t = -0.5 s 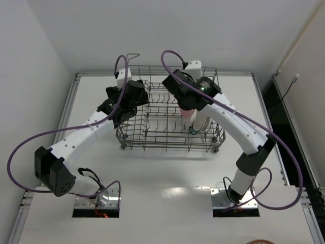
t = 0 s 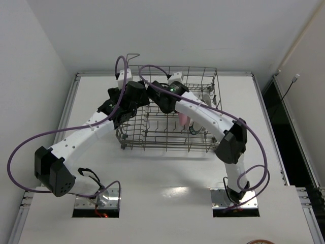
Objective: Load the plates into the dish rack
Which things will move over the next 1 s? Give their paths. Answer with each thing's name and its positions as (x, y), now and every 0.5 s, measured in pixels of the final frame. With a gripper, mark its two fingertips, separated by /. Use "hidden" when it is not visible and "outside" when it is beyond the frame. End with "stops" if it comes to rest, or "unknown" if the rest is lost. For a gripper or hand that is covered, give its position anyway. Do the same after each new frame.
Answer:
pink plate: (183, 112) (181, 119) (181, 119)
robot's left gripper: (124, 101)/(143, 96) (125, 103)/(144, 98) (135, 107)/(155, 105)
robot's right gripper: (187, 105)/(189, 105) (176, 109)/(192, 108) (194, 97)/(217, 101)

